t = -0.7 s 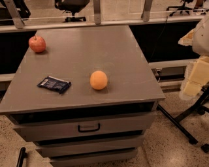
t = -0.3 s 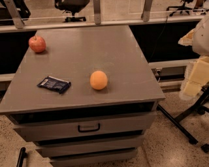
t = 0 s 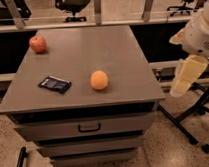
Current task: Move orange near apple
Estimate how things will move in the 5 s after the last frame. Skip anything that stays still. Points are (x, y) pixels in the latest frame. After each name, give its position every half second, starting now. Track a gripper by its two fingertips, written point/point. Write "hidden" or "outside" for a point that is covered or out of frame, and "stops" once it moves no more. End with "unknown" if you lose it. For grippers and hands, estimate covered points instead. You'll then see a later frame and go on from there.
orange: (99, 80) (99, 80) (99, 80) (99, 80) (99, 80) (99, 80) (97, 80) (94, 78) (85, 64) (75, 44) (70, 36)
robot gripper: (175, 95)/(170, 41) (153, 88)/(146, 39) (136, 88)/(128, 42) (121, 89)/(113, 46) (107, 91)/(97, 51) (103, 92)/(95, 61) (98, 91)/(93, 68) (94, 88)/(90, 71) (84, 73)/(81, 58) (73, 52)/(71, 39) (66, 43)/(65, 32)

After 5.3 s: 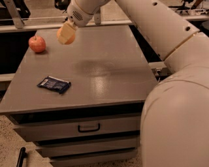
orange: (66, 36) (61, 37) (52, 41) (44, 46) (44, 50) (43, 50) (45, 50) (47, 51) (49, 51) stops
robot gripper: (61, 42)/(61, 31) (56, 44)/(57, 33) (47, 48)/(48, 37) (40, 53)/(41, 41) (40, 56)/(41, 45) (39, 56)/(41, 45) (40, 57)/(42, 45) (41, 58)/(45, 45) (43, 60)/(47, 45) (43, 62)/(49, 43) (49, 61)/(55, 43)

